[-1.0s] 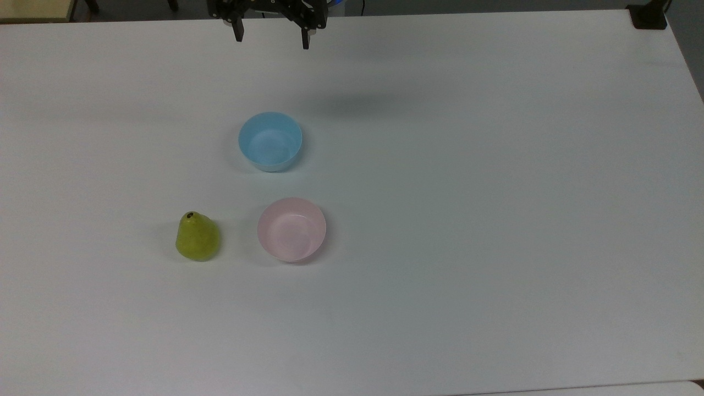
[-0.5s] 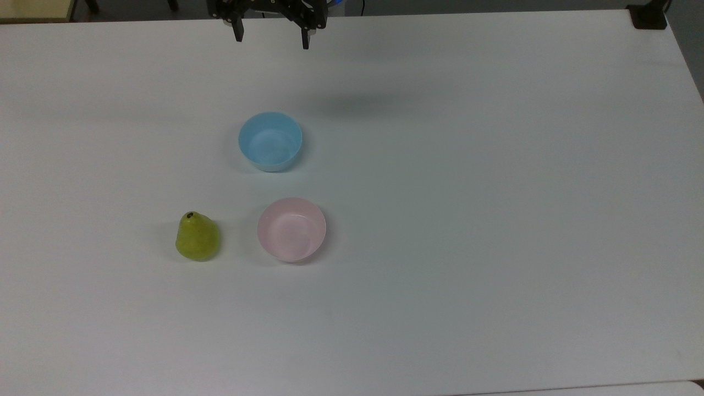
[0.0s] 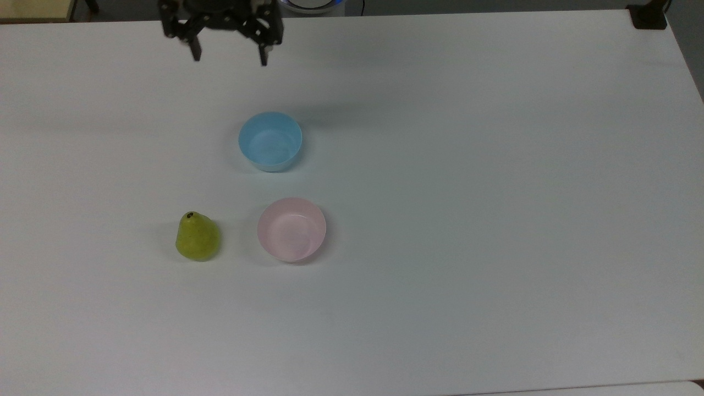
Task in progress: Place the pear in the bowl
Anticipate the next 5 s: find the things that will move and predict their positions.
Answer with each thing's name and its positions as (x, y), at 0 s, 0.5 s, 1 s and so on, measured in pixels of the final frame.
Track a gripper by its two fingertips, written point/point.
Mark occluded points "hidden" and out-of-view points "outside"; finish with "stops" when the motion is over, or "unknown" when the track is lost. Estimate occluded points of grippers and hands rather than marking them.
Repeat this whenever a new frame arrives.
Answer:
green pear: (198, 236) (198, 236) (198, 236) (198, 236) (194, 238) (185, 241) (165, 231) (155, 183) (245, 180) (277, 207) (292, 224)
gripper: (202, 57)/(262, 61) (165, 129)/(223, 136) (170, 202)/(223, 208) (167, 226)/(218, 232) (164, 235)/(212, 242) (169, 238)/(207, 243) (146, 231)/(188, 238) (134, 179)/(178, 187) (226, 174)/(269, 183) (260, 202)/(300, 210) (272, 219)/(311, 226)

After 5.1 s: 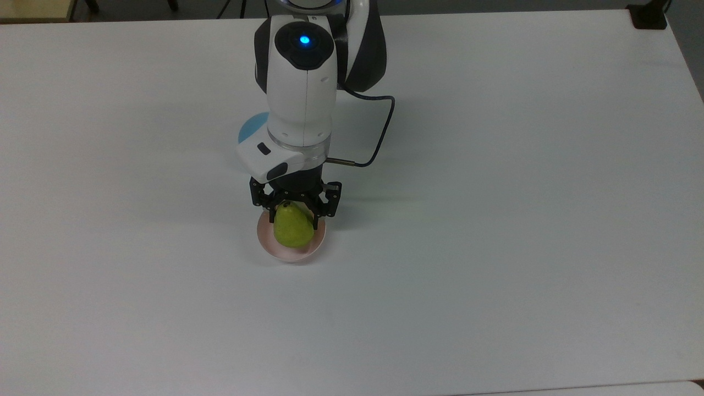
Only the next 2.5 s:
gripper: (274, 220)/(313, 226) (271, 222)/(314, 229) (261, 210)/(314, 219) (243, 137)/(300, 150) (257, 69)/(315, 81) (263, 51)/(321, 57)

